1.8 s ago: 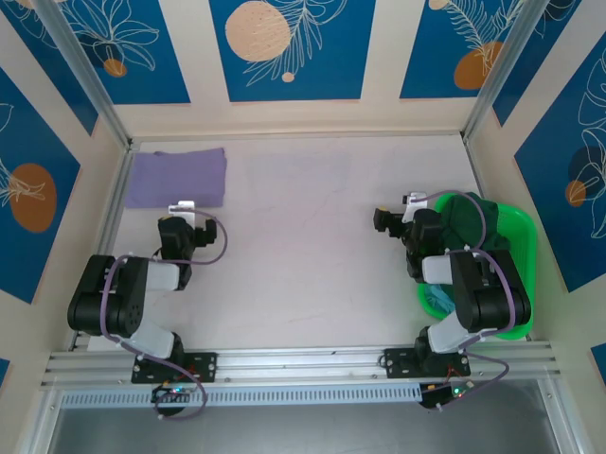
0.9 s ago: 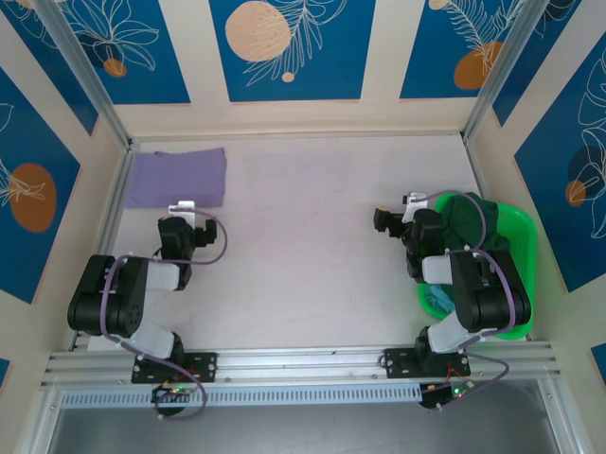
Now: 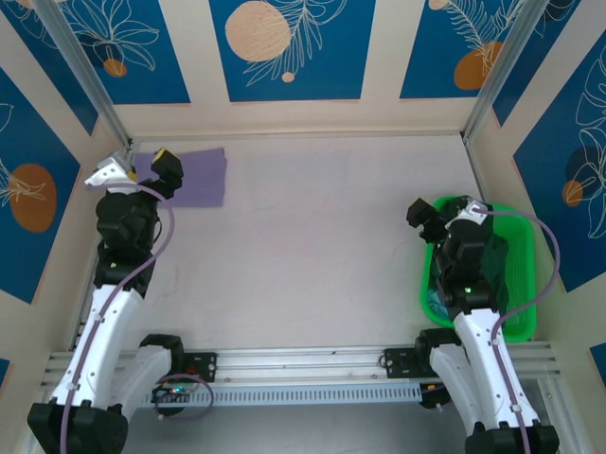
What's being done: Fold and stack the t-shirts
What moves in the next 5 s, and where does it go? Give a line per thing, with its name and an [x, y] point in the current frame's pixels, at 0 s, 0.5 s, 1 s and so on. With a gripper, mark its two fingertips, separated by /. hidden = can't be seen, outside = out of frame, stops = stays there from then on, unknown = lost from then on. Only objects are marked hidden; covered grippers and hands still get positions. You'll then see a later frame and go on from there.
dark green t-shirt: [467, 252] [466, 252] [454, 241] [397, 189] [341, 136] [293, 228] [287, 253] [286, 251] [283, 247] [282, 243] [282, 241]
robot's left gripper: [135, 167]/[166, 151] [215, 187]/[240, 179] [239, 198]/[262, 193] [239, 197]/[262, 193] [207, 187]/[238, 181] [188, 200]/[222, 190] [218, 234]/[238, 226] [214, 268]/[230, 260] [223, 263]/[223, 263] [198, 196]/[198, 196] [180, 191]/[180, 191]
robot's right gripper: [421, 201]/[451, 218] [458, 211]/[481, 239] [457, 238]/[457, 239] [439, 160]/[439, 160] [370, 107]/[371, 107] [354, 186]/[379, 194] [307, 287]/[326, 284] [297, 316]/[319, 310] [312, 307]/[313, 307] [339, 243]/[339, 243] [362, 231]/[362, 231]

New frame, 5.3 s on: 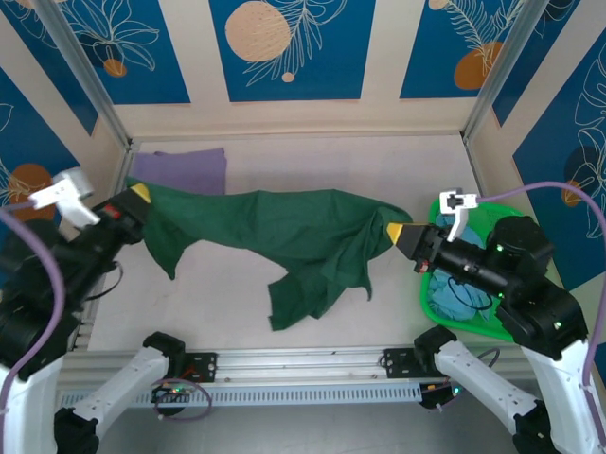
dark green t-shirt: [281, 240] [291, 241] [301, 242] [303, 242] [303, 242] [303, 242] [303, 242] [303, 242] [303, 242] [303, 238] [304, 232]
robot's left gripper: [145, 186]/[145, 186] [163, 154]/[163, 154] [183, 185]/[207, 169] [202, 242]/[227, 228] [217, 241]/[231, 228] [213, 244]/[227, 230] [217, 244]/[225, 235] [219, 237]/[223, 233] [219, 231]/[219, 231] [218, 230]/[218, 230] [214, 194]/[214, 194]
robot's right gripper: [390, 225]/[391, 225] [387, 176]/[388, 176] [376, 163]/[397, 177] [370, 224]/[389, 235] [381, 212]/[397, 227] [387, 201]/[397, 212] [387, 207]/[393, 214] [386, 208]/[394, 216] [386, 208]/[397, 219] [389, 214]/[397, 222] [397, 186]/[398, 186]

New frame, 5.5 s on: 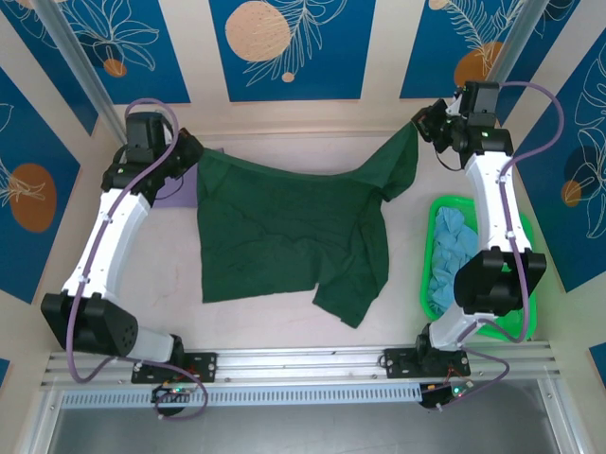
dark green t-shirt: [304, 226] [315, 204] [313, 180] [302, 154] [297, 168] [300, 211] [300, 220] [300, 220] [303, 212] [301, 206] [299, 201]
robot's left gripper: [198, 147]/[198, 147] [187, 124]/[187, 124] [163, 92]/[163, 92] [107, 47]/[107, 47] [148, 33]/[148, 33] [189, 135]/[206, 115] [191, 218]/[219, 201] [192, 277]/[212, 264] [205, 258]/[205, 258] [203, 240]/[203, 240] [192, 242]/[205, 233]
robot's right gripper: [415, 119]/[416, 120] [447, 78]/[448, 79] [466, 54]/[467, 55] outside/[510, 0] outside [385, 105]/[402, 120] [376, 194]/[398, 211] [361, 272]/[378, 283] [366, 244]/[366, 245] [341, 194]/[354, 201] [334, 236]/[351, 247]

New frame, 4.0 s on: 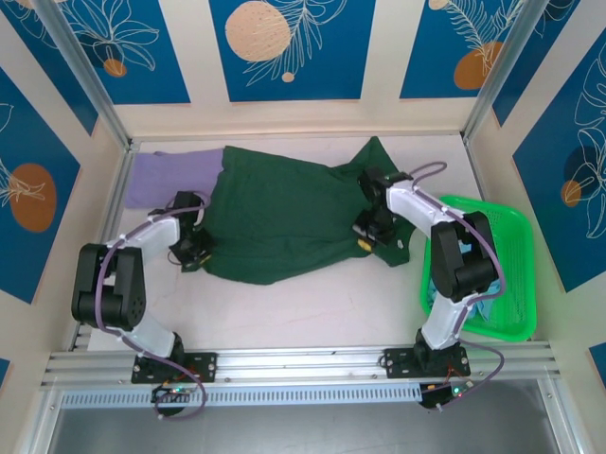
dark green t-shirt: [303, 212] [301, 206] [299, 201] [299, 201] [299, 201] [306, 223] [311, 241] [312, 243] [312, 235] [311, 219] [309, 214]
robot's left gripper: [205, 258]/[205, 258] [203, 240]/[203, 240] [193, 242]/[205, 233] [181, 253]/[189, 245] [187, 250]/[187, 250] [178, 256]/[178, 256] [178, 264]/[191, 254] [237, 221]/[252, 216] [238, 220]/[254, 214] [232, 201]/[249, 190] [202, 200]/[224, 184]
robot's right gripper: [366, 247]/[367, 247] [341, 193]/[354, 200] [334, 235]/[352, 245] [319, 255]/[328, 260] [339, 249]/[340, 249] [364, 285]/[365, 285] [354, 312]/[380, 315] [368, 210]/[382, 222] [360, 189]/[371, 199] [349, 147]/[361, 166] [352, 147]/[372, 167]

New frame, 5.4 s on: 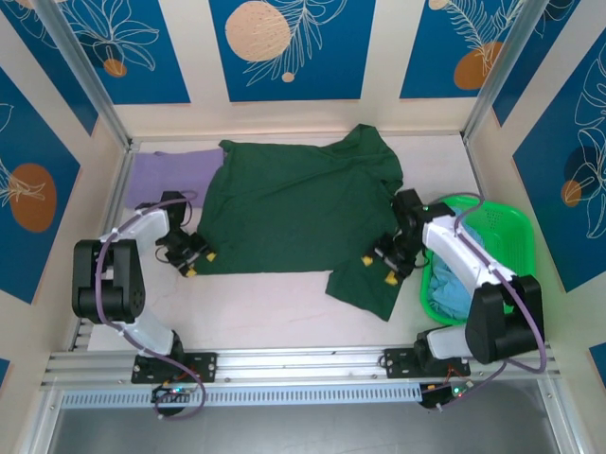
dark green t-shirt: [309, 214] [309, 214] [309, 214] [309, 214] [308, 211] [308, 211] [308, 211] [308, 211] [308, 218] [312, 228] [310, 216]
robot's left gripper: [196, 271]/[209, 260] [189, 271]/[200, 262] [191, 274]/[198, 268] [193, 267]/[193, 267] [185, 245]/[185, 245] [186, 247]/[186, 247] [186, 247]/[186, 247] [186, 255]/[186, 255] [190, 277]/[190, 277] [190, 291]/[190, 291] [199, 240]/[199, 240]
robot's right gripper: [368, 263]/[386, 277] [375, 305]/[391, 317] [382, 304]/[397, 315] [366, 294]/[385, 304] [366, 309]/[383, 318] [373, 314]/[389, 325] [373, 313]/[381, 319] [378, 309]/[379, 310] [385, 299]/[385, 299] [399, 309]/[400, 309] [373, 235]/[373, 235]

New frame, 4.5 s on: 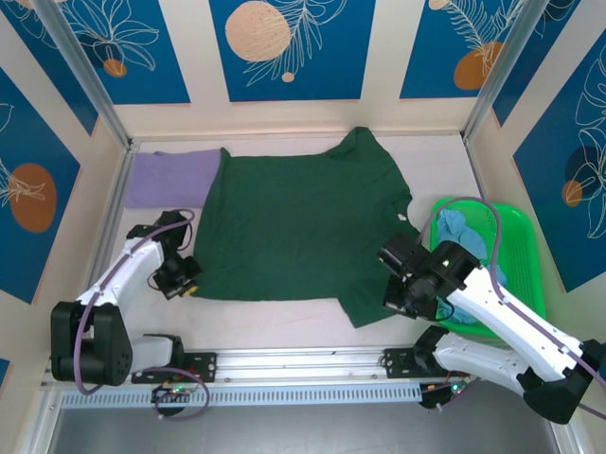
dark green t-shirt: [312, 228] [310, 216] [309, 204] [309, 201] [309, 201] [308, 208] [304, 232] [301, 246] stops
purple t-shirt: [176, 179] [176, 179] [176, 179] [176, 179] [176, 179] [176, 179] [175, 180] [175, 181] [175, 176] [174, 169] [174, 166]
robot's left gripper: [190, 291]/[190, 291] [199, 242]/[199, 242] [201, 210]/[201, 210] [187, 216]/[201, 205] [220, 236]/[231, 231] [217, 250]/[227, 246] [206, 285]/[217, 280] [188, 313]/[202, 304] [183, 219]/[200, 203] [185, 201]/[198, 184] [184, 186]/[198, 167]
robot's right gripper: [399, 309]/[400, 309] [373, 236]/[374, 237] [362, 195]/[363, 195] [362, 184]/[378, 194] [360, 237]/[367, 241] [362, 253]/[368, 258] [362, 283]/[370, 287] [364, 303]/[377, 309] [349, 278]/[371, 285] [349, 217]/[369, 228] [352, 179]/[364, 188]

